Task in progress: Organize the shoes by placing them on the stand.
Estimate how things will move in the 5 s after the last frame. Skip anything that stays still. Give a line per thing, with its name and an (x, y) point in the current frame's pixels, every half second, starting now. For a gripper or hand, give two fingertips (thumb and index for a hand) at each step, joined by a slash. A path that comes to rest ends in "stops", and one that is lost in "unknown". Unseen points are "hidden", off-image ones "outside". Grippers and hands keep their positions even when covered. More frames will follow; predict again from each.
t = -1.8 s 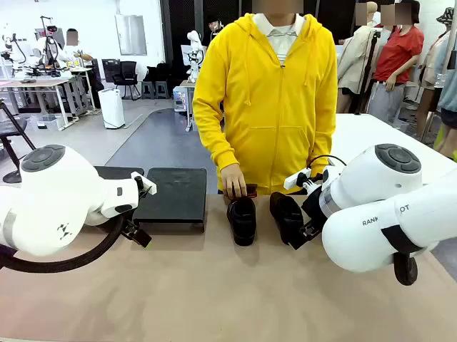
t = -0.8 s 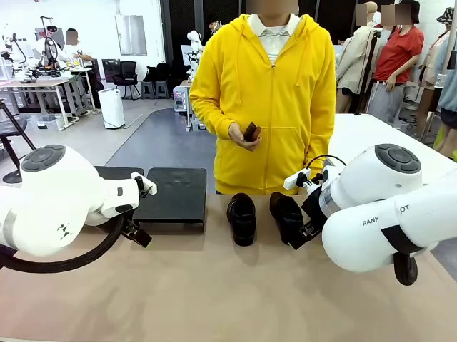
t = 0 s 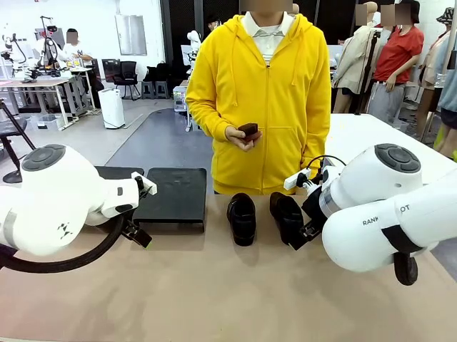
wooden shoe brush: (249, 133) (248, 133) (245, 133) (243, 133) (238, 133) (232, 133) (227, 134) (224, 133) (218, 131) (213, 128) (228, 120)
black leather shoe: (242, 219) (242, 219) (242, 219) (242, 219) (242, 219) (242, 219) (243, 208) (243, 183) (241, 161) (239, 139) (242, 140)
hand on the left: (244, 135)/(260, 134) (239, 138)/(258, 135) (237, 138)/(255, 135) (234, 138)/(253, 136) (231, 138)/(249, 136) (225, 137)/(243, 136) (220, 138)/(238, 136) (216, 136)/(234, 136) (212, 136)/(228, 134) (207, 135)/(223, 133) (228, 117)/(235, 121)
hand on the right: outside (295, 197)/(300, 206) (292, 194)/(297, 204) (284, 188)/(288, 199) (259, 178)/(260, 194) (249, 206)/(259, 230) (249, 200)/(258, 223) (251, 172)/(258, 197) (248, 149)/(254, 175) (246, 125)/(251, 152) (250, 128)/(254, 154)
robot's left gripper: (147, 245)/(124, 230) (121, 226)/(95, 219) outside outside stops
robot's right gripper: (314, 228)/(292, 245) (344, 215)/(316, 228) (456, 210)/(419, 216) outside outside/(454, 197) outside/(449, 197) (418, 191)/(382, 188) (434, 183)/(400, 176) outside/(444, 190) (415, 213)/(384, 210) (386, 210)/(359, 208)

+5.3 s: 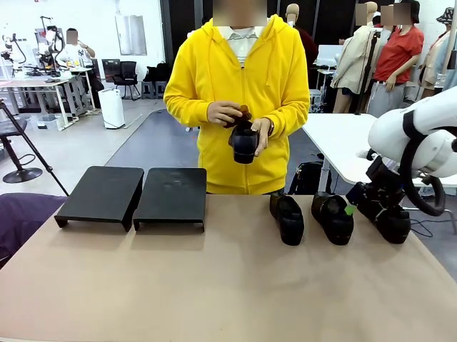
black leather shoe: (244, 141) (248, 139) (250, 138) (251, 138) (249, 136) (250, 136) (251, 135) (247, 135) stops
black leather shoe with strap: (333, 217) (333, 217) (333, 217) (333, 217) (333, 217) (333, 217) (333, 217) (334, 217) (335, 217) (351, 202) (386, 196)
hand on the left: (241, 107)/(242, 115) (247, 110)/(250, 117) (249, 110)/(253, 116) (249, 109)/(252, 116) (248, 108)/(251, 115) (248, 108)/(251, 114) (248, 108)/(249, 115) (244, 108)/(244, 114) (239, 102)/(239, 111) (239, 102)/(240, 112) (242, 103)/(243, 112)
hand on the right: (253, 129)/(256, 155) (259, 128)/(261, 155) (261, 126)/(262, 153) (261, 126)/(262, 153) (260, 124)/(261, 151) (260, 123)/(261, 150) (261, 123)/(263, 150) (258, 122)/(259, 149) stops
robot's right gripper: (373, 215)/(348, 212) (369, 218)/(345, 214) (367, 214)/(342, 209) (365, 210)/(339, 203) (366, 210)/(339, 203) (367, 208)/(341, 202) (361, 218)/(336, 212) (354, 220)/(342, 217) (348, 219)/(347, 219) (355, 203)/(354, 203) (409, 198)/(407, 198)

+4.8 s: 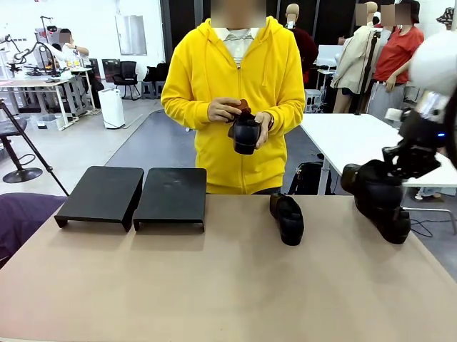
wooden shoe brush: (238, 111) (241, 110) (243, 111) (243, 115) (245, 116) (247, 116) (245, 116) (241, 115) (242, 116) (244, 116) (250, 117)
black leather shoe: (245, 133) (246, 136) (244, 165) (242, 209) (242, 219) (243, 219) (243, 219) hidden hidden (243, 219) (243, 219)
black leather shoe with strap: (374, 185) (397, 208) (389, 213) (357, 227) (415, 226) (388, 221) (264, 233) (191, 270) (181, 274) (173, 277) (177, 277)
hand on the left: (240, 103)/(241, 113) (244, 103)/(245, 112) (245, 105)/(246, 116) (245, 108)/(245, 120) (246, 110)/(247, 122) (248, 111)/(249, 122) (247, 111)/(250, 122) (244, 110)/(247, 121) (245, 111)/(248, 121) (247, 112)/(250, 122) (253, 112)/(255, 123)
hand on the right: (256, 120)/(257, 148) (257, 124)/(258, 152) (254, 155)/(257, 180) (250, 201)/(255, 224) (252, 201)/(259, 219) (256, 174)/(254, 182) (275, 190)/(275, 202) outside outside outside outside
robot's right gripper: (388, 189)/(387, 189) (418, 209)/(416, 208) (412, 209)/(411, 208) (362, 235)/(360, 234) (443, 226)/(441, 225) (430, 228)/(428, 227) (288, 234)/(287, 233) (204, 274)/(202, 274) (184, 269)/(183, 268) (185, 281)/(183, 280) (200, 277)/(187, 273)

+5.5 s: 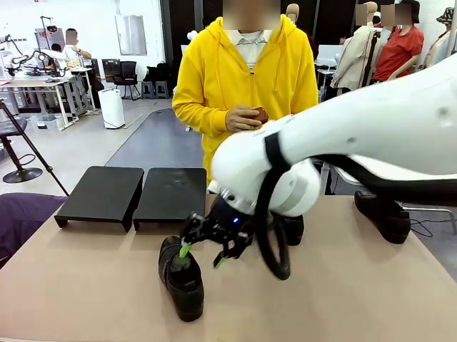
wooden shoe brush: (256, 117) (260, 118) (261, 119) (261, 119) (261, 120) (262, 121) (261, 121) (259, 120) (256, 117) (248, 115) (244, 115)
black leather shoe: (288, 217) (288, 217) (288, 217) (288, 217) (288, 217) (288, 217) (287, 215) (283, 190) (278, 163) (268, 145) (264, 143)
hand on the left: (258, 113)/(261, 123) (263, 113)/(265, 124) (263, 114)/(265, 126) (263, 115)/(264, 127) (264, 116)/(265, 128) (264, 117)/(266, 128) (264, 117)/(265, 128) (261, 115)/(263, 127) (259, 113)/(261, 124) (250, 111)/(253, 121) (246, 112)/(249, 122)
hand on the right: outside (286, 177)/(281, 187) (297, 191)/(295, 203) (302, 207)/(310, 227) (300, 213)/(310, 237) (297, 212)/(304, 238) (298, 212)/(303, 237) (294, 184)/(300, 210) (289, 154)/(294, 182) (278, 134)/(284, 163) (275, 132)/(280, 161)
robot's left gripper: outside outside outside outside outside outside (133, 221)/(91, 222) (216, 221)/(174, 231) (221, 225)/(178, 233) (224, 237)/(186, 247) (219, 256)/(184, 268)
robot's right gripper: (212, 268)/(182, 256) (358, 246)/(321, 235) outside outside outside stops

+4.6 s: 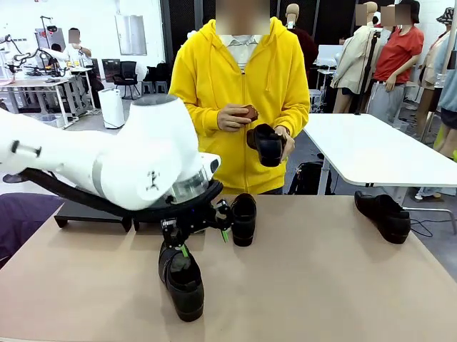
wooden shoe brush: (246, 115) (244, 115) (247, 117) (254, 120) (266, 121) (273, 119) (274, 118) (274, 117) (273, 116) stops
black leather shoe: (266, 144) (264, 143) (266, 142) (271, 142) (280, 142) (285, 141) stops
black leather shoe with strap: (181, 278) (181, 278) (181, 278) (183, 277) (185, 279) (175, 282) (127, 262) (110, 246) (121, 235) (139, 187) (151, 186)
hand on the left: (248, 111)/(251, 121) (246, 112)/(249, 122) (250, 111)/(253, 120) (259, 112)/(262, 120) (272, 113)/(275, 121) (280, 110)/(283, 118) (282, 108)/(284, 115) (281, 107)/(284, 113) (281, 107)/(283, 113) stops
hand on the right: (276, 133)/(282, 161) (275, 132)/(279, 160) (276, 131)/(281, 160) (282, 131)/(286, 160) (292, 132)/(294, 161) (297, 131)/(298, 160) (296, 130)/(297, 159) stops
robot's left gripper: (225, 238)/(188, 250) (219, 260)/(184, 272) (216, 270)/(183, 282) (211, 275)/(192, 282) (200, 279)/(198, 280) (202, 282)/(200, 283) (137, 270)/(135, 269) (122, 257)/(120, 256) (127, 246)/(125, 245) (146, 181)/(144, 181) (161, 186)/(159, 186)

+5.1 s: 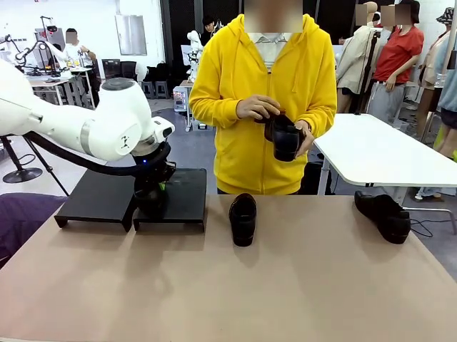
robot's left gripper: (162, 187)/(161, 187) (160, 188)/(158, 188) (165, 189)/(159, 189) (172, 186)/(152, 184) (174, 178)/(145, 175) (136, 193)/(104, 196) (68, 224)/(41, 244) (80, 234)/(49, 250) stops
robot's right gripper: outside outside outside outside outside outside outside outside outside outside outside/(448, 198)

